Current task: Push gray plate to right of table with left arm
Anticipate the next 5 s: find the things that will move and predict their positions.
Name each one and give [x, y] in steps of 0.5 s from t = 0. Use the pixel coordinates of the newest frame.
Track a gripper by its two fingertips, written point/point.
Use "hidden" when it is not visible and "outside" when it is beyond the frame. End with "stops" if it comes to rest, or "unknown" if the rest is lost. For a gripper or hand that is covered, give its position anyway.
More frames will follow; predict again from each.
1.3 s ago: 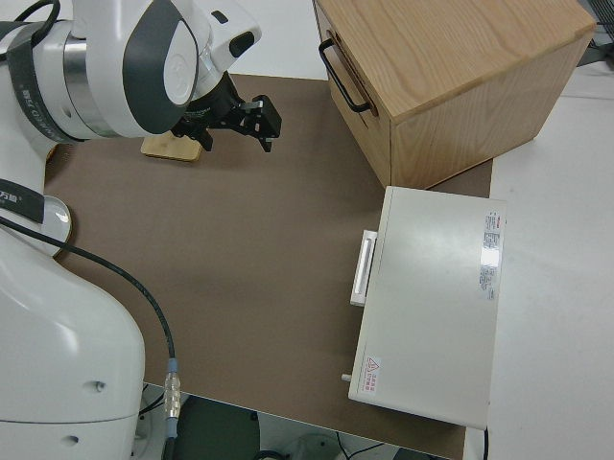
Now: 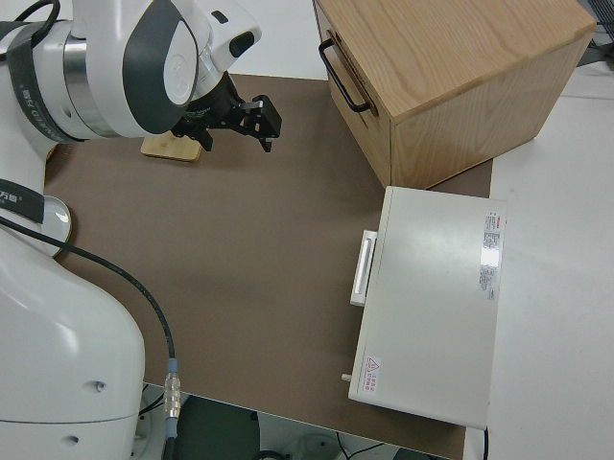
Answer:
gray plate: [40, 230] [40, 230] [40, 230] [40, 230] [40, 230] [40, 230] [39, 233] [38, 237] [52, 242] [71, 247] [98, 254]
left gripper: outside outside outside outside outside [10, 232]/[8, 238] [10, 235]/[8, 240] [10, 239]/[8, 243] [25, 242]/[23, 246] [44, 245]/[42, 249] [71, 253]/[69, 257]

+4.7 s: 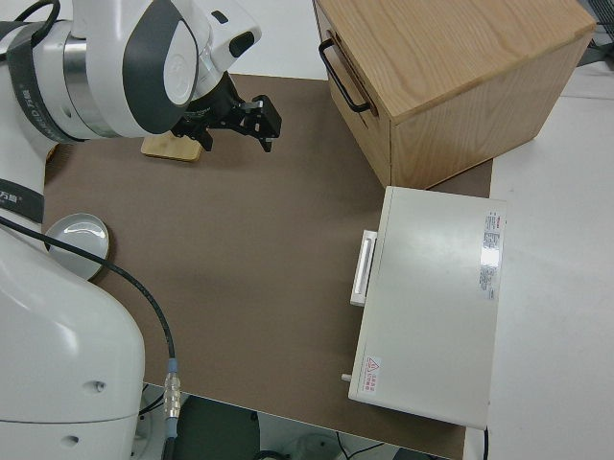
gray plate: [77, 248] [109, 257] [142, 265] [161, 265] [180, 265] [186, 265] [191, 265] stops
left gripper: [50, 246]/[48, 250] [82, 257]/[80, 260] [114, 267]/[111, 270] [132, 269]/[129, 272] [150, 270]/[147, 273] [159, 270]/[150, 275] [166, 270]/[151, 276] [161, 262]/[134, 270] [115, 255]/[84, 261] [51, 248]/[22, 253] outside

